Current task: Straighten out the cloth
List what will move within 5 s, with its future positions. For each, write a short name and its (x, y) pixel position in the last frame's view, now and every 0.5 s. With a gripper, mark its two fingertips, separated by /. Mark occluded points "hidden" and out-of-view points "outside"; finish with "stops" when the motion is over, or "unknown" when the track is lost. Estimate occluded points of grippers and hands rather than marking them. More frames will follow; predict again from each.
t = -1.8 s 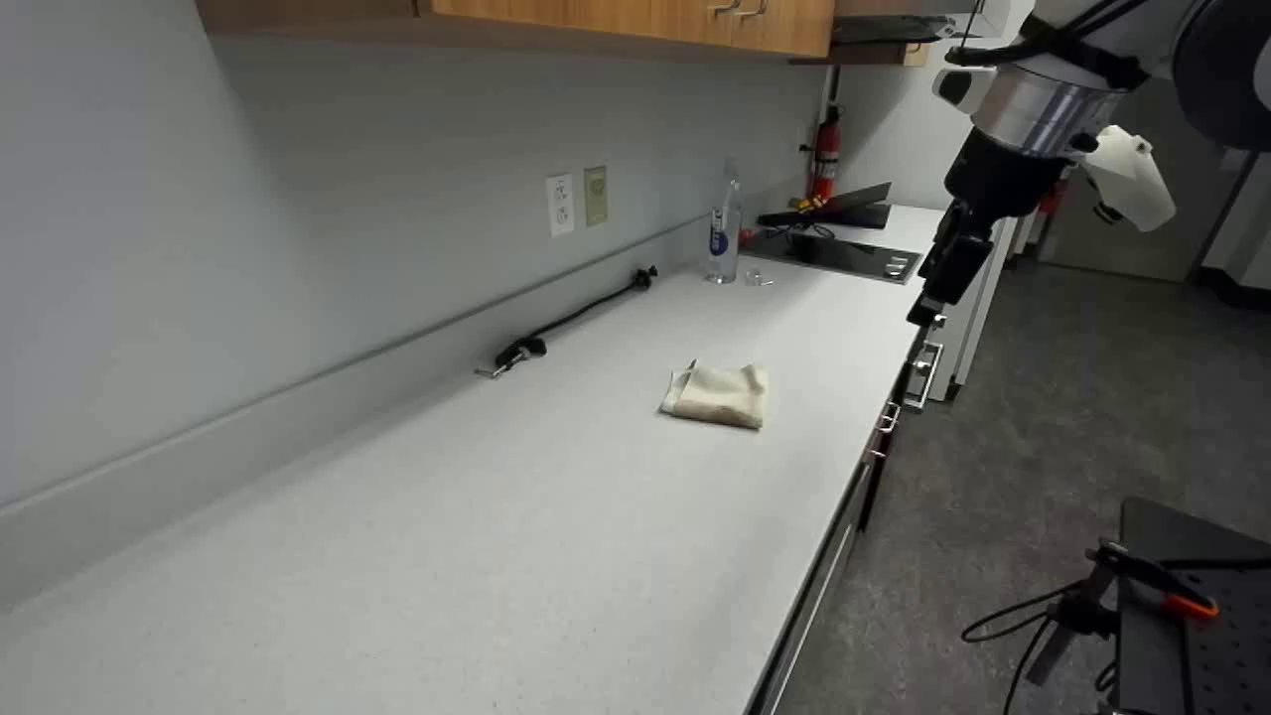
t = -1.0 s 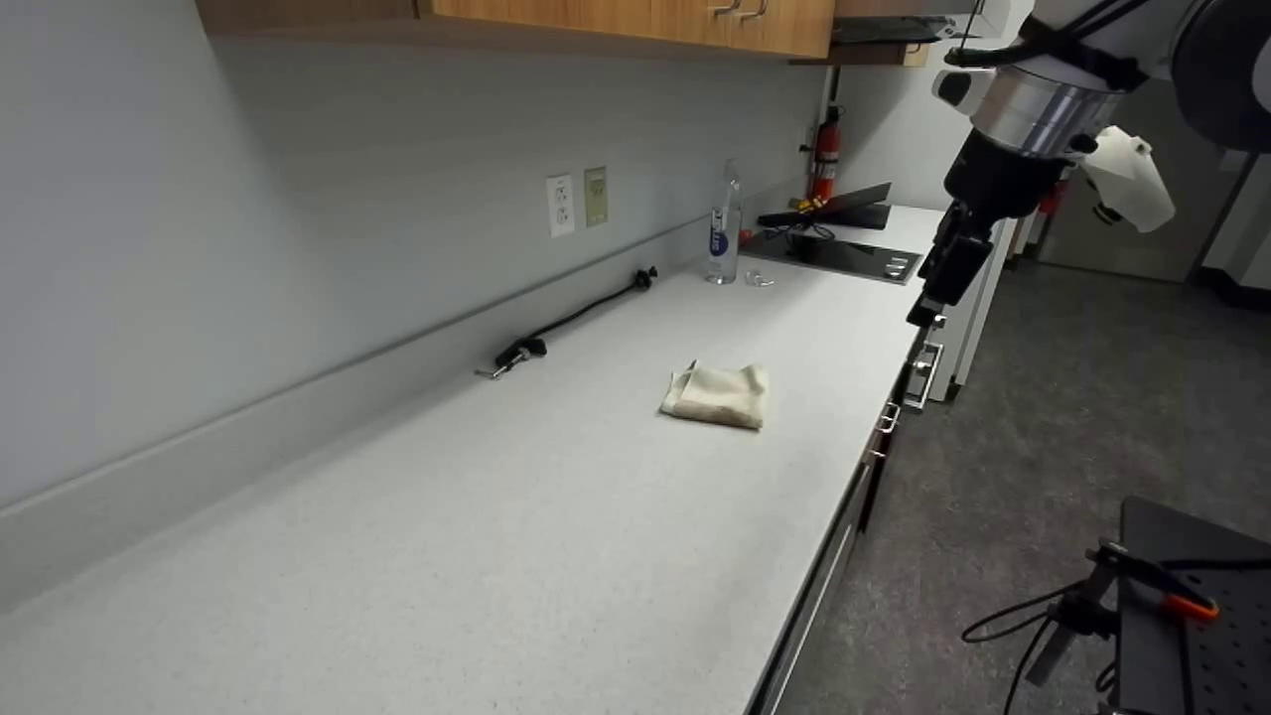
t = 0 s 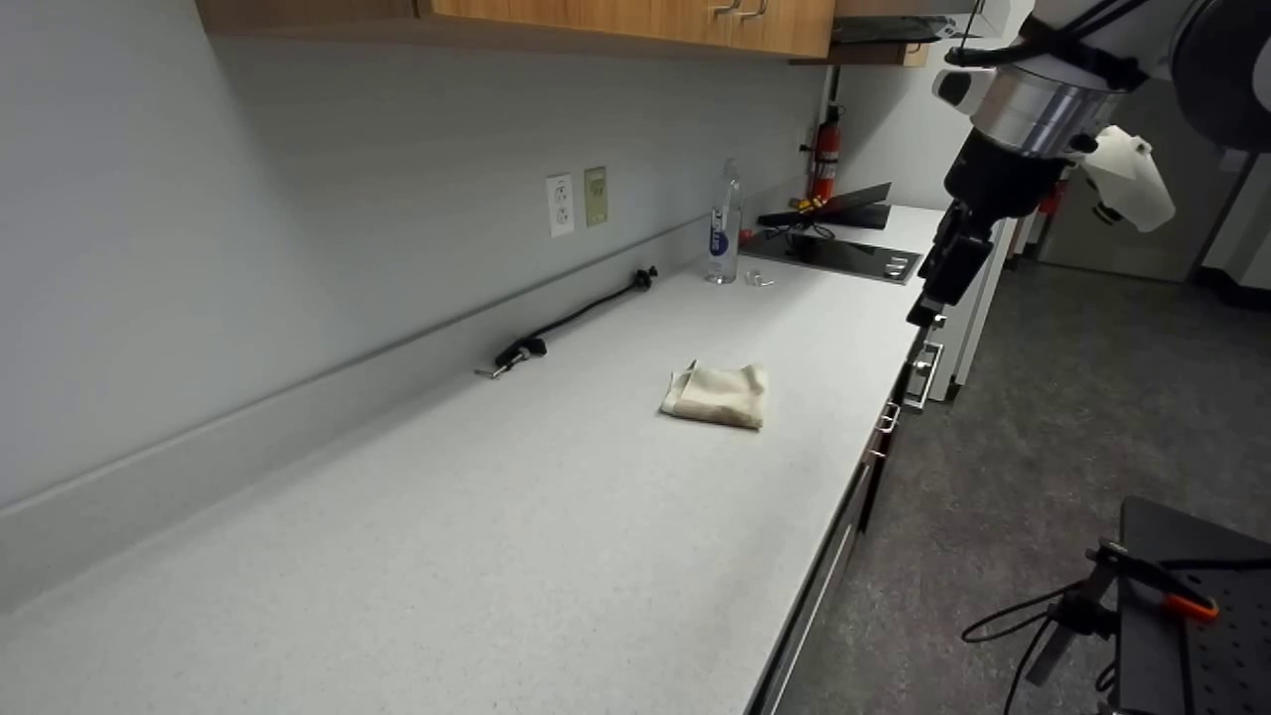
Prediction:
gripper: (925, 276)/(916, 319) (925, 279)/(916, 321) (922, 285)/(913, 327) (914, 290)/(904, 332) (859, 302)/(841, 337) (842, 305)/(821, 337) (839, 322)/(811, 352) (798, 319)/(757, 340) (764, 338)/(715, 352) (750, 353)/(697, 363) (747, 359)/(694, 369)

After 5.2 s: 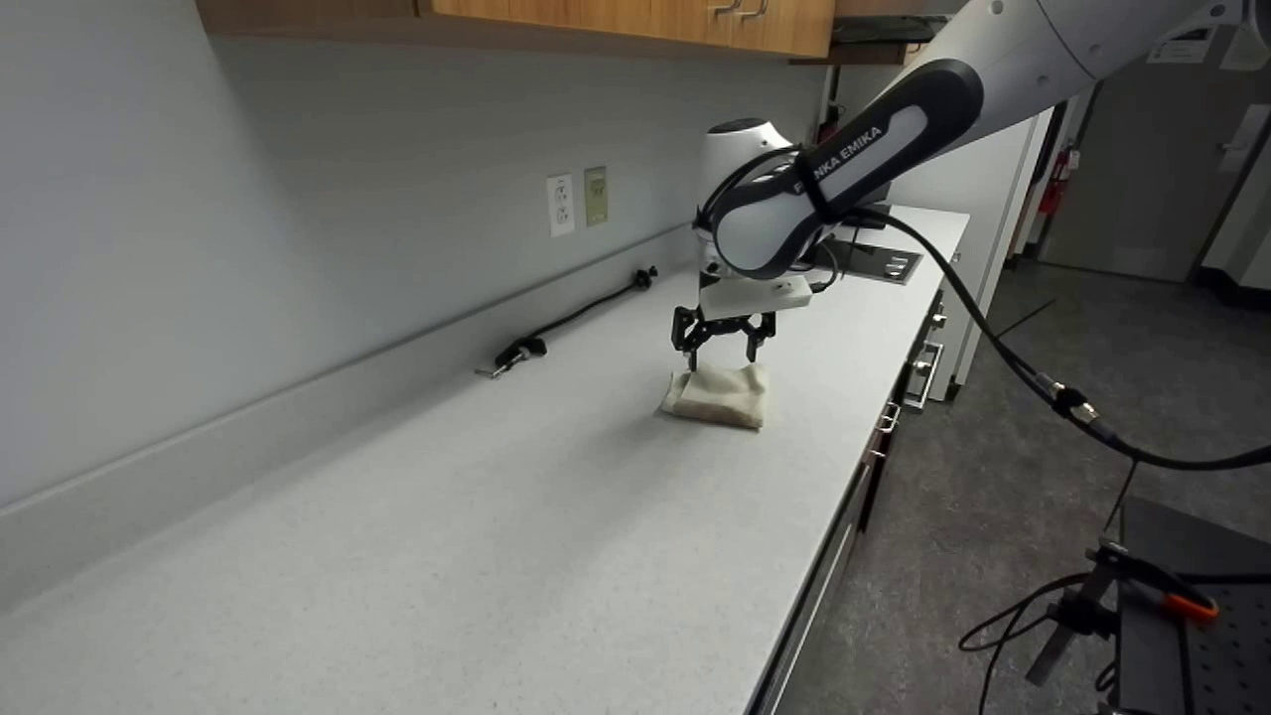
beige cloth: (717, 395) (717, 395) (717, 395) (718, 396) (719, 397) (718, 396) (716, 393) (703, 365) (682, 319) (646, 354) (618, 388)
gripper: (749, 358)/(696, 367) (748, 358)/(695, 363) (739, 364)/(689, 366) (729, 372)/(709, 373) (718, 368)/(717, 368) (719, 361)/(707, 362) (709, 357)/(709, 357) (685, 310)/(684, 310) (664, 226)/(663, 226) (634, 277)/(633, 277) (618, 368)/(617, 368)

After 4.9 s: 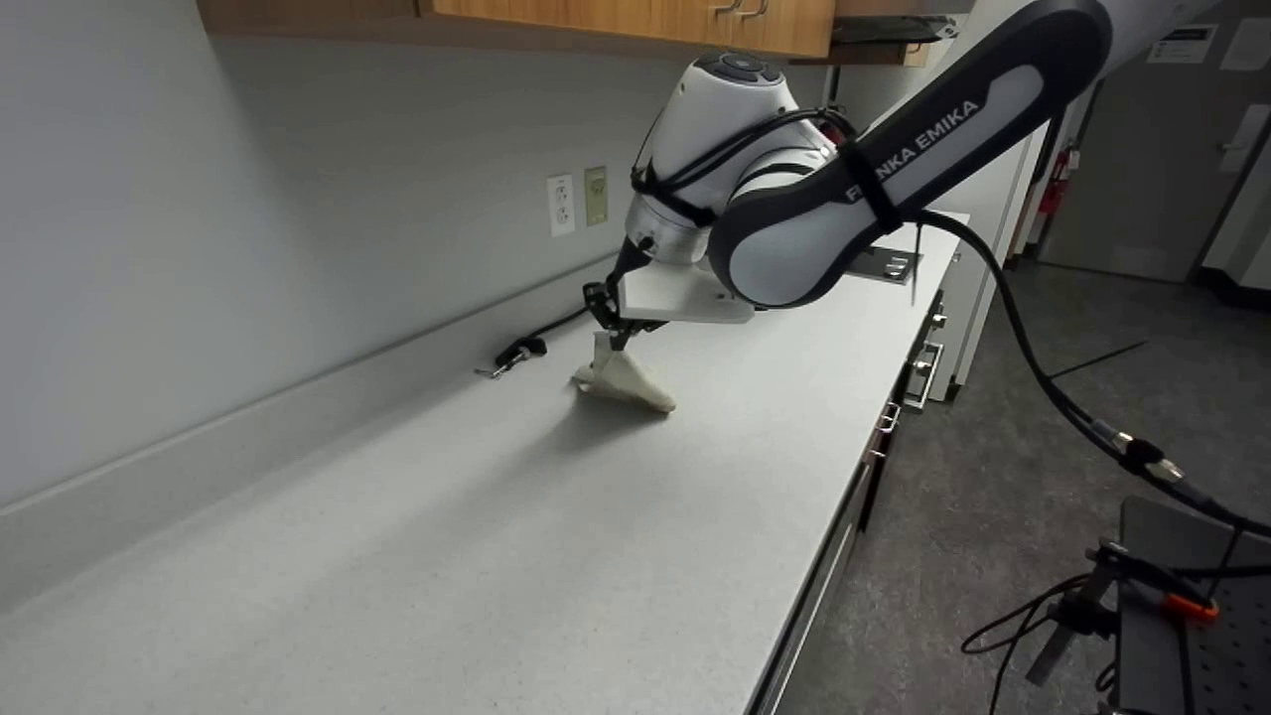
beige cloth: (620, 379) (617, 414) (635, 449) (635, 449) (635, 449) (635, 449) (635, 449) (635, 449) (635, 447) (635, 447) (630, 437)
gripper: (616, 342)/(615, 342) (656, 430)/(655, 430) (744, 453)/(720, 463) (752, 402)/(701, 424) (708, 385)/(654, 408) (660, 374)/(607, 397) (627, 374)/(574, 396) (612, 384)/(563, 405) (597, 372)/(567, 384) (588, 379)/(587, 380) (613, 357)/(612, 358)

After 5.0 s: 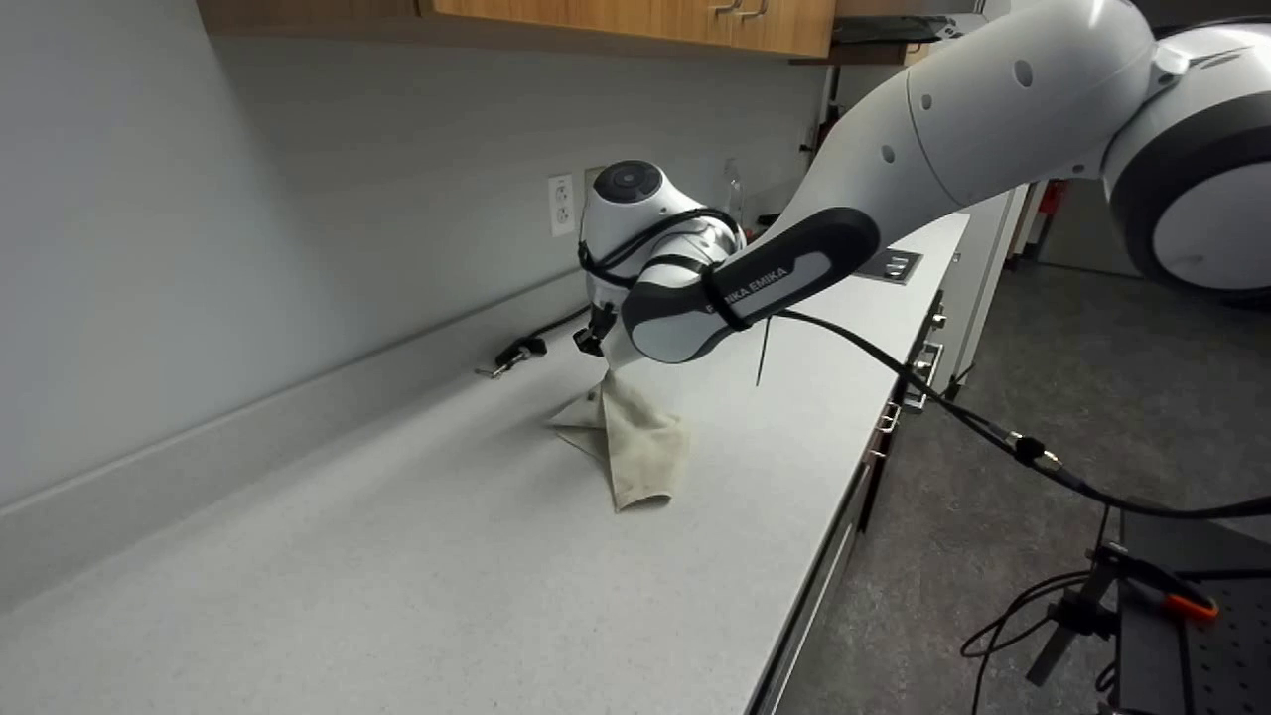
beige cloth: (630, 437) (631, 419) (653, 413) (665, 415) stops
gripper: (613, 357)/(612, 358) (672, 345)/(671, 345) (740, 347)/(739, 348) (781, 358)/(775, 362) (814, 357)/(781, 379) (804, 348)/(754, 373) (747, 353)/(697, 372) (689, 384)/(646, 408) (676, 402)/(641, 430) (658, 403)/(630, 434) (649, 407)/(631, 441)

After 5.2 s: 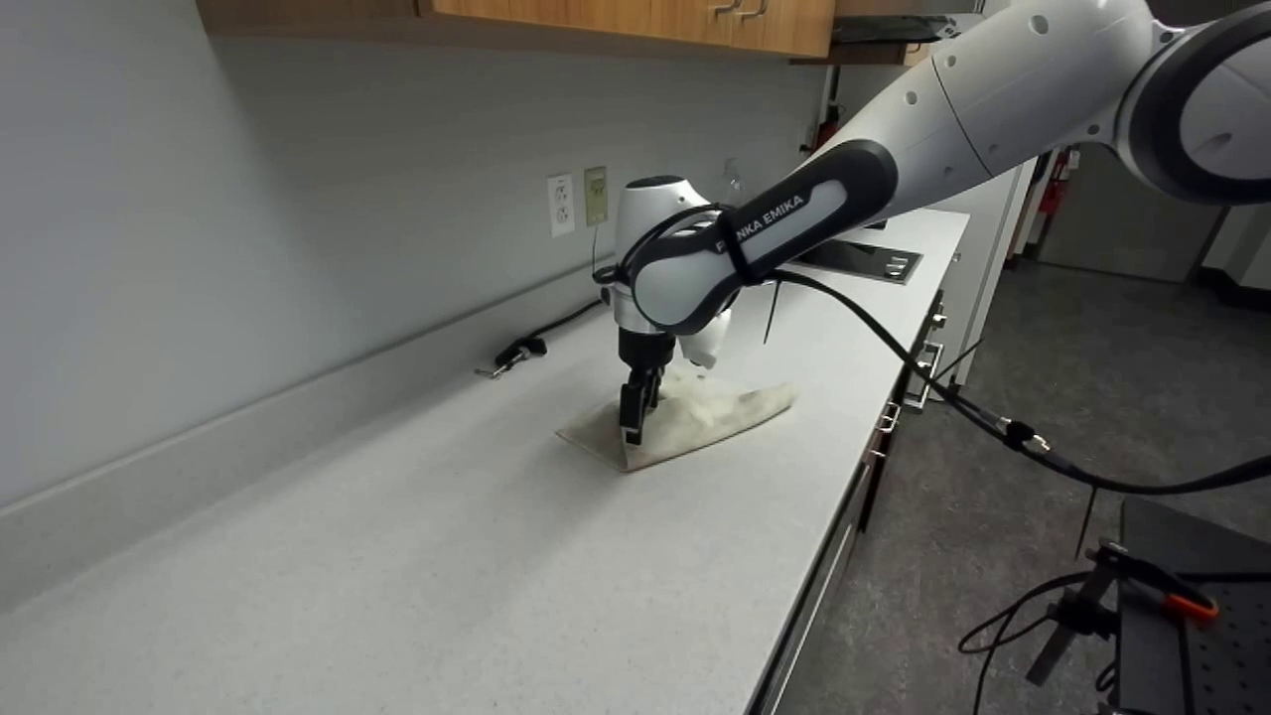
gripper: (651, 407)/(636, 441) (649, 396)/(638, 431) (651, 398)/(639, 431) (655, 398)/(643, 428) (664, 413)/(653, 436) (657, 419)/(654, 425) (659, 411)/(650, 431) (659, 405)/(644, 434) (662, 420)/(644, 443) (667, 414)/(653, 438) (685, 412)/(676, 437)

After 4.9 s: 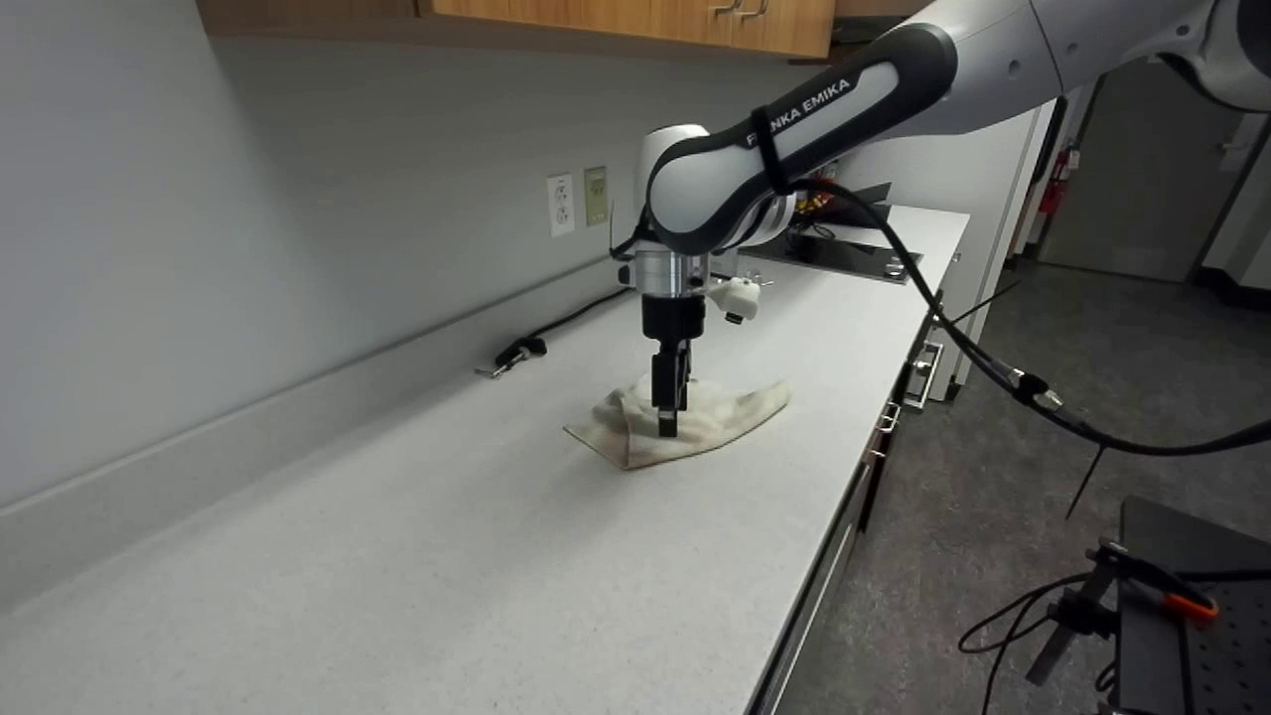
gripper: (680, 410)/(670, 435) (706, 413)/(697, 438) (699, 396)/(687, 420) (682, 401)/(669, 424) (666, 405)/(652, 427) (661, 409)/(645, 427) (659, 412)/(642, 430) (657, 421)/(641, 439) (658, 432)/(644, 453) (681, 419)/(669, 442) (714, 439)/(702, 463)

